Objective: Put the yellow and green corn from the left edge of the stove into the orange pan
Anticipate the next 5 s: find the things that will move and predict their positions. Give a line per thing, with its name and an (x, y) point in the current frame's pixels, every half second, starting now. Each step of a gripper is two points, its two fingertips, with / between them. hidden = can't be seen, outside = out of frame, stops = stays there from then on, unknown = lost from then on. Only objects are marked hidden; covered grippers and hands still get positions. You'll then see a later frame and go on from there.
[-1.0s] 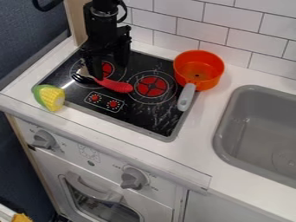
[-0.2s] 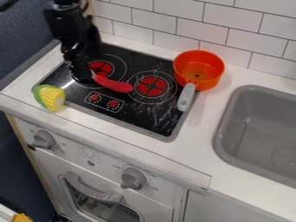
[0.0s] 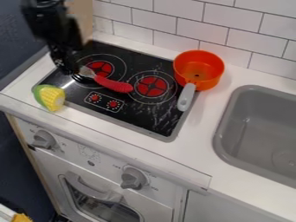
yellow and green toy corn: (49, 97) (49, 97) (49, 97) (36, 95) (38, 87) (51, 69) (115, 51) (169, 51) (185, 59) (192, 67) (198, 68)
black robot gripper: (68, 73)/(76, 51) (55, 82)/(56, 61) (47, 97)/(48, 76) (48, 106)/(49, 86) (53, 100)/(54, 81) (64, 82)/(66, 64) (129, 64)/(133, 47) (179, 64)/(185, 48) (195, 72)/(201, 56) (199, 77)/(206, 61) (197, 68)/(205, 51)

